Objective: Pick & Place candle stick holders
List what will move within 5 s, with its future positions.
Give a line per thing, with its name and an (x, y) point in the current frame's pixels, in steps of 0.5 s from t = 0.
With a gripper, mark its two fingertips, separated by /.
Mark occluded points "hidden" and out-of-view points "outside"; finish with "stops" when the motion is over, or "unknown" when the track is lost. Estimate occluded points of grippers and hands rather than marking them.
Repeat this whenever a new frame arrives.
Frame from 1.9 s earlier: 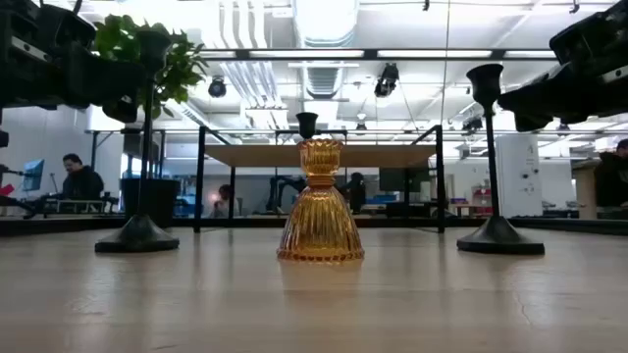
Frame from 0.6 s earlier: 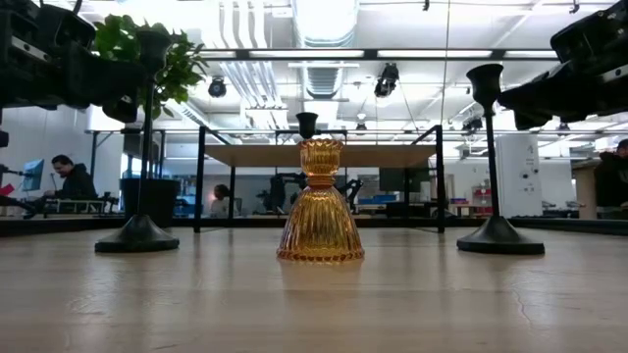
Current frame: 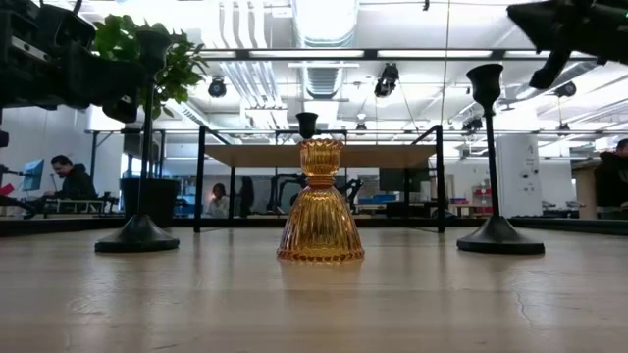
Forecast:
robot's right gripper: (505, 12)/(505, 13) outside outside (379, 23)/(379, 23) (474, 12)/(474, 12) (507, 40)/(507, 40) (571, 80)/(571, 80) (554, 137)/(555, 137) (526, 131)/(531, 135) (507, 137)/(515, 140) (484, 143)/(491, 145)

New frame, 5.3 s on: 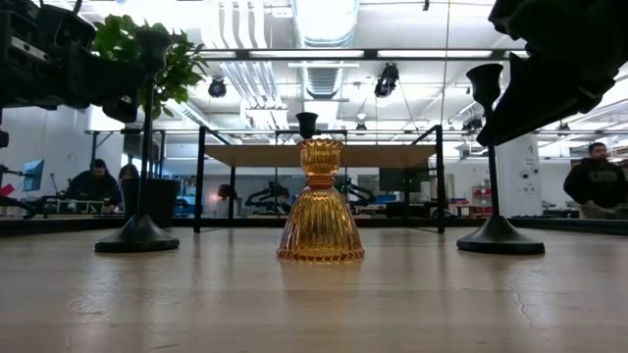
black metal candlestick holder: (494, 161) (490, 159) (463, 84) (423, 36) (387, 55) (373, 79) (365, 96) (361, 106) (362, 111) (364, 117) (364, 120)
robot's right gripper: (481, 145)/(486, 146) (476, 144)/(477, 144) (455, 68)/(455, 68) (421, 20)/(422, 21) (381, 44)/(381, 44) (365, 75)/(365, 76) (360, 86)/(360, 86) (358, 101)/(358, 101) (359, 108)/(359, 108) (359, 114)/(359, 114) (359, 117)/(359, 117)

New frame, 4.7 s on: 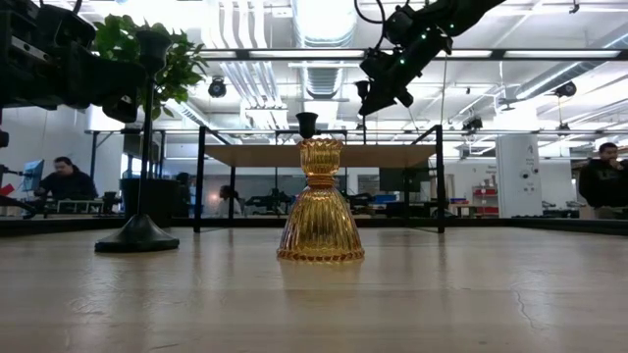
robot's left gripper: (146, 79)/(145, 78) (146, 79)/(145, 78) (146, 79)/(145, 78) (146, 79)/(145, 78) (146, 79)/(145, 78) (146, 79)/(145, 78) (146, 79)/(145, 78) (146, 79)/(145, 78) (155, 76)/(154, 75) (166, 86)/(165, 84) (143, 51)/(142, 49)
robot's right gripper: (359, 114)/(359, 114) (360, 118)/(360, 119) (360, 119)/(366, 123) (365, 115)/(375, 121) (403, 77)/(412, 85) (442, 39)/(448, 54) (450, 13)/(447, 36) (457, 81)/(456, 84) (469, 119)/(469, 119) stops

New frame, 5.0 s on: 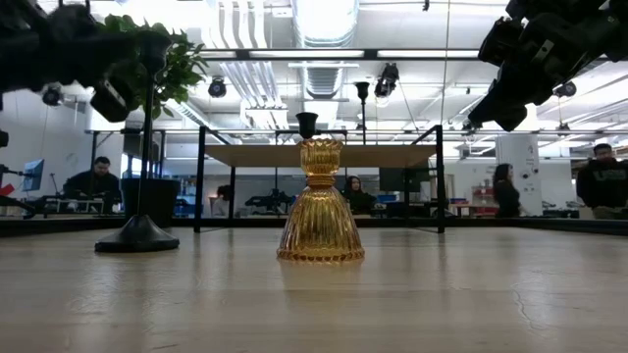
tall black metal candlestick holder: (144, 143) (144, 143) (144, 143) (144, 143) (144, 143) (150, 145) (172, 121) (221, 67) (280, 24) (303, 56) (324, 77)
robot's left gripper: (143, 51)/(142, 49) (107, 112)/(105, 111) (134, 130)/(125, 124) (148, 127)/(130, 114) (155, 124)/(136, 109) (157, 117)/(148, 111) (181, 91)/(179, 89) (229, 36)/(228, 35) outside (304, 41)/(304, 40) (324, 69)/(325, 69)

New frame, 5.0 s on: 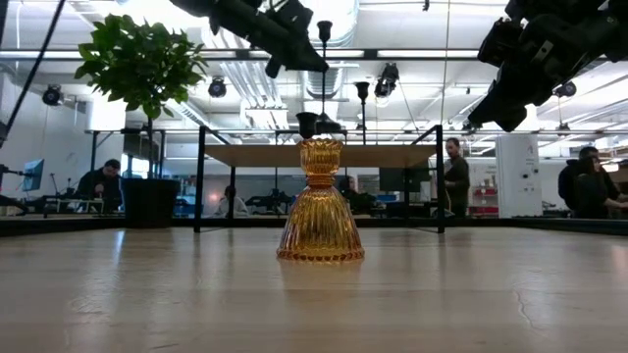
tall black metal candlestick holder: (324, 77) (327, 96) (322, 102) (319, 106) (318, 109) stops
robot's left gripper: (324, 69)/(325, 69) (327, 89)/(327, 89) (320, 98)/(320, 98) (318, 100)/(318, 99) (318, 100)/(319, 99) (318, 107)/(318, 107) (315, 109)/(320, 107) (313, 110)/(320, 106) (298, 107)/(306, 104) (277, 83)/(282, 77) (249, 40)/(243, 26)

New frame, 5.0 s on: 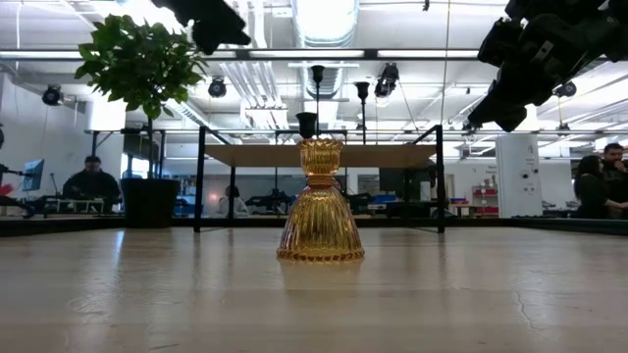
short black metal candlestick holder: (308, 176) (308, 176) (308, 176) (308, 176) (308, 176) (308, 176) (309, 175) (310, 173) (308, 163) (302, 137) (296, 112)
robot's left gripper: (249, 40)/(243, 26) (227, 103)/(217, 90) (242, 155)/(235, 151) (282, 166)/(284, 166) (298, 173)/(303, 173) (307, 159)/(311, 157) (311, 155)/(311, 155) (311, 156)/(311, 155) (312, 154)/(313, 153) (313, 134)/(314, 134) (302, 108)/(302, 108)

